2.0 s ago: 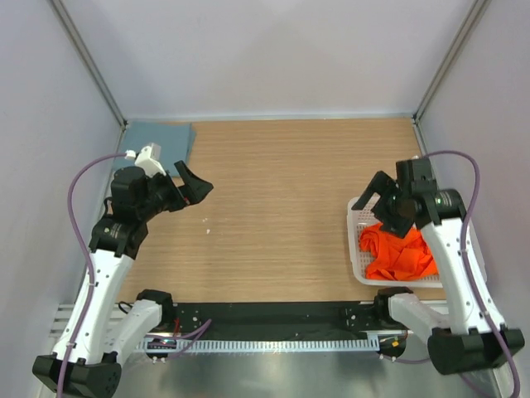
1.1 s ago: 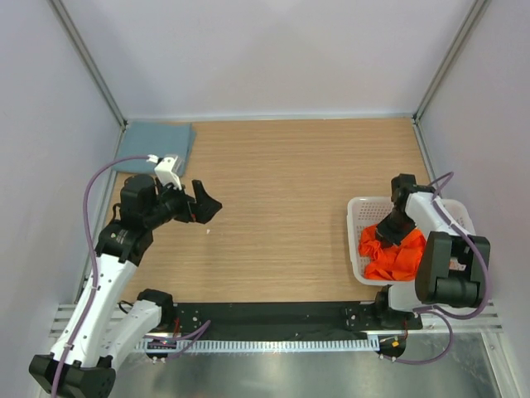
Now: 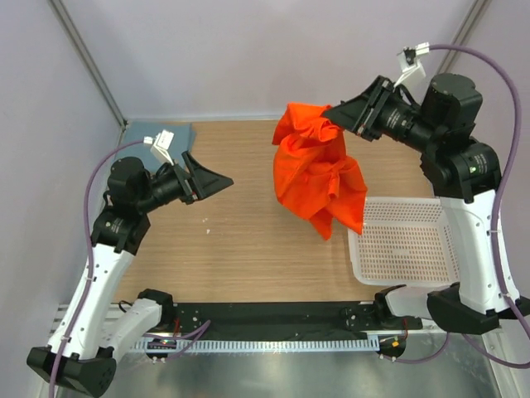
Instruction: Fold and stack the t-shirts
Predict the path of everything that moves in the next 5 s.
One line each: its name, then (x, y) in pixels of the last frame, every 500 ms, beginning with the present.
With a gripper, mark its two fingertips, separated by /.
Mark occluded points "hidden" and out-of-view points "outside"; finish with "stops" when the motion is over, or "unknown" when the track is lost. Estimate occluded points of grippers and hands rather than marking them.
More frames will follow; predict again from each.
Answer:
orange t-shirt: (318, 168) (304, 196) (290, 223) (287, 231) (287, 231) (286, 230) (285, 228) (237, 211) (184, 198) (208, 204) (242, 225)
robot's left gripper: (220, 184)/(232, 179) (220, 187)/(234, 184) (229, 215)/(245, 207) (226, 221)/(234, 214) (220, 228)/(233, 219) (216, 234)/(230, 224) (222, 211)/(222, 211) (182, 152)/(182, 152) (116, 104)/(117, 104) (263, 170)/(263, 170) (243, 153)/(262, 152)
robot's right gripper: (325, 112)/(328, 114) (302, 204)/(323, 206) (290, 259)/(307, 254) (270, 277)/(287, 267) (270, 277)/(283, 270) (270, 276)/(280, 271) (273, 270)/(273, 270) (229, 246)/(229, 246) (185, 230)/(185, 230) (281, 245)/(281, 245) (318, 238)/(318, 238)

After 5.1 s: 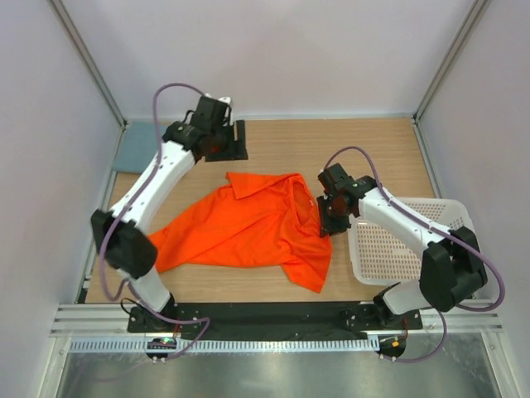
orange t-shirt: (250, 230) (253, 230) (253, 230) (235, 222) (233, 216) stops
robot's left gripper: (226, 159)/(247, 157) (169, 229)/(195, 221) (183, 226)/(185, 225) (176, 164)/(178, 163) (163, 187)/(185, 180) (176, 242)/(197, 229) (170, 246)/(184, 230) (174, 238)/(177, 234) (173, 235)/(174, 234) (170, 243)/(181, 229) (177, 243)/(183, 234)
robot's right gripper: (322, 235)/(327, 235) (295, 231)/(310, 229) (297, 256)/(311, 254) (293, 250)/(307, 248) (299, 261)/(315, 260) (296, 269)/(310, 269) (294, 270)/(307, 272) (294, 270)/(306, 272) (300, 271)/(306, 271) (304, 268)/(304, 268) (298, 264)/(310, 263)

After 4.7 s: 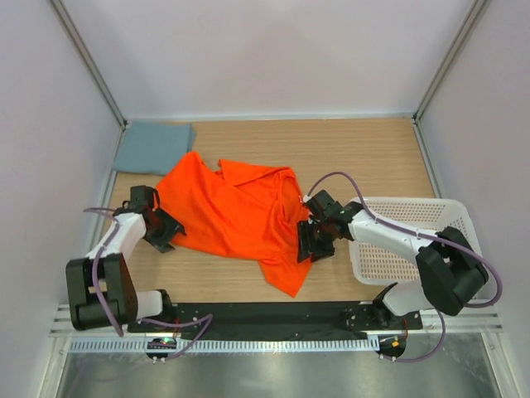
orange t-shirt: (233, 216) (233, 216) (234, 216) (234, 211) (231, 193) stops
robot's left gripper: (174, 247)/(183, 235) (179, 239)/(181, 236) (178, 234)/(178, 234) (171, 209)/(171, 209) (179, 180)/(183, 177) (159, 183)/(168, 179) (158, 207)/(163, 204) (158, 201)/(162, 198) (155, 199)/(160, 195) stops
robot's right gripper: (298, 261)/(311, 261) (296, 267)/(310, 266) (299, 273)/(304, 273) (301, 252)/(301, 252) (296, 203)/(296, 203) (295, 193)/(307, 193) (304, 212)/(316, 212) (301, 212)/(314, 212) stops

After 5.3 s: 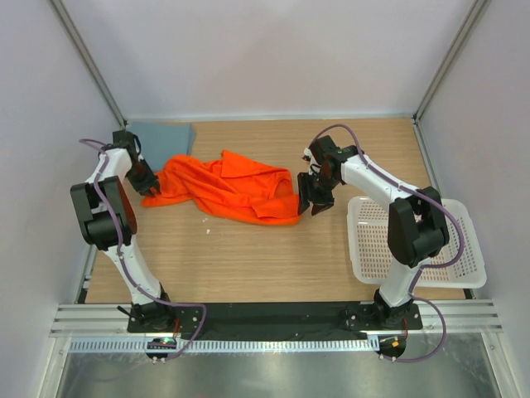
robot's right gripper: (299, 213)/(312, 214) (300, 215)/(312, 216) (300, 217)/(312, 217) (299, 218)/(312, 218) (300, 219)/(312, 220) (300, 220)/(312, 221) (299, 225)/(311, 226) (291, 216)/(305, 220) (291, 203)/(302, 206) (291, 210)/(301, 213) (292, 214)/(300, 216)

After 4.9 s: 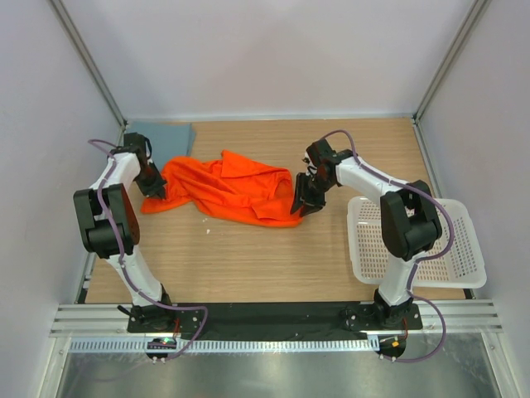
orange t-shirt: (229, 190) (229, 191) (230, 190) (231, 159) (240, 109) (262, 109) (247, 134) (263, 177) (246, 195) (252, 169) (249, 199)
robot's left gripper: (164, 198)/(164, 198) (164, 198)/(164, 198) (164, 197)/(164, 197) (156, 145)/(156, 144) (135, 43)/(135, 43) (155, 106)/(155, 106) (130, 92)/(131, 92) (83, 123)/(83, 123) (111, 112)/(111, 112) (101, 132)/(101, 132) (78, 130)/(78, 130)
robot's right gripper: (292, 213)/(300, 215) (292, 219)/(298, 220) (298, 215)/(298, 215) (319, 115)/(319, 115) (336, 33)/(336, 33) (336, 74)/(336, 74) (362, 62)/(362, 62) (419, 112)/(419, 112) (366, 96)/(366, 96) (381, 118)/(381, 118) (405, 130)/(405, 130)

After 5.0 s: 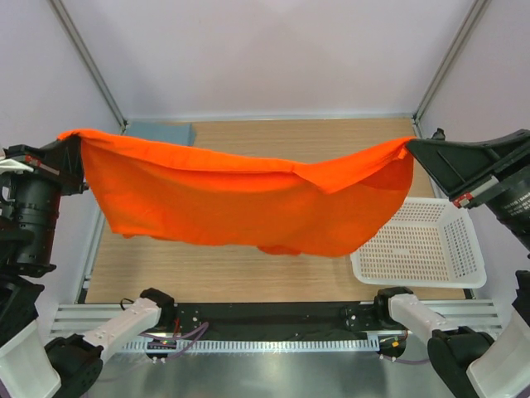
orange t-shirt: (248, 197) (266, 230) (257, 217) (259, 210) (260, 210) (259, 216) (259, 223) stops
robot's left gripper: (79, 131)/(79, 131) (163, 154)/(163, 154) (170, 174)/(170, 174) (174, 157)/(174, 157) (178, 167)/(178, 166) (175, 179)/(175, 179) (175, 197)/(175, 197) (173, 202)/(173, 202) (175, 207)/(175, 207) (164, 209)/(174, 203) (179, 188)/(185, 184)
robot's right gripper: (408, 132)/(408, 132) (342, 113)/(342, 113) (313, 126)/(313, 126) (310, 121)/(310, 121) (314, 130)/(314, 130) (324, 153)/(324, 153) (328, 183)/(328, 183) (331, 205)/(331, 205) (332, 208)/(332, 208) (332, 210)/(336, 213) (326, 186)/(335, 190)

